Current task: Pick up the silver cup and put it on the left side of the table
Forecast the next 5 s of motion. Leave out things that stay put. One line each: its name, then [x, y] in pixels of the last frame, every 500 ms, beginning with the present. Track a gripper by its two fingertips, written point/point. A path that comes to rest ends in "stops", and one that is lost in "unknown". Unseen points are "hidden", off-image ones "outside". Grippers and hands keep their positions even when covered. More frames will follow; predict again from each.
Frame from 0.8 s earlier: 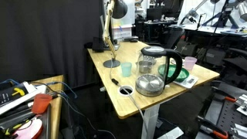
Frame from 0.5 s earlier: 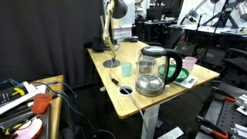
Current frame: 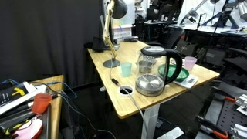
robot gripper: [159, 17]/[170, 20] [150, 23]/[162, 27] [148, 26]/[160, 30] [146, 38]/[158, 41] [145, 42]/[157, 46] [145, 44]/[157, 48] [144, 53]/[156, 57] [143, 61]/[154, 64] [146, 64]/[152, 67] [147, 64]/[150, 66] [146, 63]/[149, 65]

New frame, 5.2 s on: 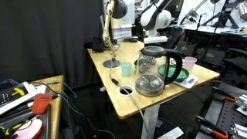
silver metal cup: [142, 66] [137, 55] [141, 43] [151, 38] [154, 37] [155, 40] [163, 44] hidden hidden hidden hidden
robot gripper: [146, 63]/[148, 65] [142, 53]/[144, 54] [147, 42]/[148, 43] [157, 37]/[158, 38] [159, 36]/[161, 38] [161, 39]/[163, 40] [167, 44]/[169, 46] [165, 49]/[168, 51] [161, 51]/[169, 53] [159, 47]/[171, 50] [159, 44]/[172, 46]

